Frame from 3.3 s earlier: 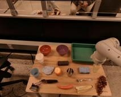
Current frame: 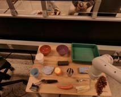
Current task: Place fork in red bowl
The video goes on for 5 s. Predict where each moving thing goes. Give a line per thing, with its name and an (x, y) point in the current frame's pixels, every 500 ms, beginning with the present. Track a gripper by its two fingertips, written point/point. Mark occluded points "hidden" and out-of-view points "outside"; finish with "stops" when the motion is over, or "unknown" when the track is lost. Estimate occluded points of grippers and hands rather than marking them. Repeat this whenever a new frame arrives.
robot's right gripper: (91, 86)/(85, 71) (89, 87)/(84, 73) (89, 80)/(84, 67) (90, 81)/(84, 68) (90, 83)/(84, 70) (90, 85)/(83, 72) (89, 86)/(82, 72) (87, 85)/(81, 73) (86, 84)/(80, 73) (85, 84)/(80, 73) (85, 83)/(81, 73)

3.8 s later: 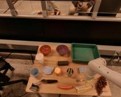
metal fork: (85, 80) (85, 80) (85, 80) (85, 80) (85, 80) (86, 80) (85, 79) (83, 77) (81, 75) (79, 74) (76, 72)
robot's right gripper: (86, 84)/(80, 73) (85, 84)/(80, 73) (85, 83)/(80, 73) (85, 83)/(81, 73) (85, 83)/(81, 73) (85, 81)/(82, 76) (84, 79)/(83, 77) (85, 78)/(84, 77) (86, 76)/(85, 75) (87, 74)/(86, 73) (81, 71)/(81, 71)

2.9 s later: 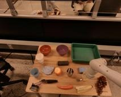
metal fork: (86, 79) (84, 78) (81, 76) (79, 74) (77, 72) (75, 70) (72, 68) (70, 67) (68, 65) (66, 63) (64, 61)
robot's right gripper: (84, 80)/(83, 77) (85, 78)/(84, 77) (86, 76)/(85, 75) (87, 75)/(86, 74) (82, 72)/(81, 71) (79, 70)/(78, 69) (75, 68)/(75, 67) (70, 66)/(70, 65) (68, 63)/(67, 63) (65, 62)/(65, 61) (63, 60)/(62, 59)

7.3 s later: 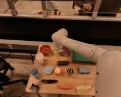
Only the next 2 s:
metal fork: (57, 52) (56, 51) (56, 50) (54, 49) (52, 48)
robot's right gripper: (55, 52)/(55, 52) (54, 51)/(54, 50) (54, 50)/(54, 49) (53, 49)/(53, 49) (51, 48)/(51, 48)

